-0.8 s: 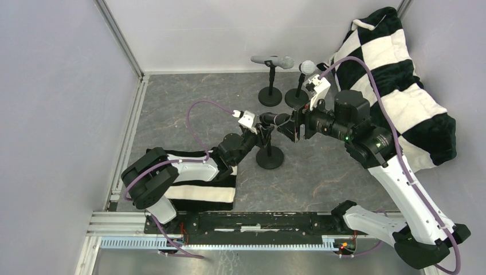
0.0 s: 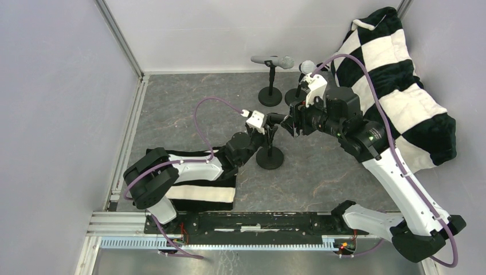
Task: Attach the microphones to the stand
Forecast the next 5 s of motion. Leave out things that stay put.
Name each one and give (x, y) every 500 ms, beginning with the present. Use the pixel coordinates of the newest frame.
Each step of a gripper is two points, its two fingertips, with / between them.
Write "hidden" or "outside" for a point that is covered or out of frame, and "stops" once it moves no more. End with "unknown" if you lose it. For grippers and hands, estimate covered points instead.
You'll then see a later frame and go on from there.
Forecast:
black microphone: (279, 119) (280, 120) (279, 119) (278, 118) (274, 118) (271, 117) (269, 116) (266, 116) (266, 117) (269, 121) (267, 116)
robot's right gripper: (283, 122)/(296, 115) (283, 123)/(297, 116) (284, 123)/(294, 117) (283, 125)/(294, 119) (279, 123)/(289, 117) (276, 126)/(285, 120) (271, 122)/(281, 116) (267, 119)/(277, 114) (266, 119)/(275, 114) (267, 126)/(281, 116) (286, 121)/(303, 107)

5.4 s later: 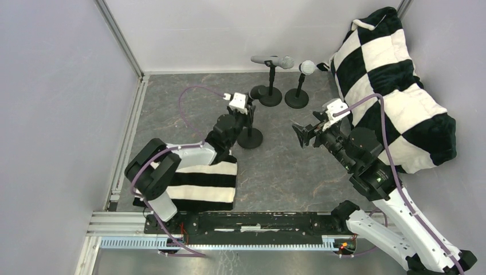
black microphone: (251, 96) (248, 67) (246, 57) stops
black round-base microphone stand: (250, 128) (245, 100) (244, 86) stops
robot's left gripper: (250, 104)/(254, 106) (243, 75)/(247, 75) (240, 67)/(253, 70) (226, 88)/(245, 90) (207, 106)/(226, 103) (184, 130)/(204, 128) (179, 140)/(200, 137) (176, 140)/(197, 137) stops
robot's right gripper: (294, 123)/(313, 112) (294, 128)/(313, 116) (293, 127)/(312, 115) (294, 131)/(314, 120) (292, 142)/(314, 133) (304, 142)/(324, 138) (311, 143)/(331, 138) (289, 160)/(303, 145) (292, 154)/(308, 138) (302, 140)/(323, 129) (309, 134)/(332, 127)

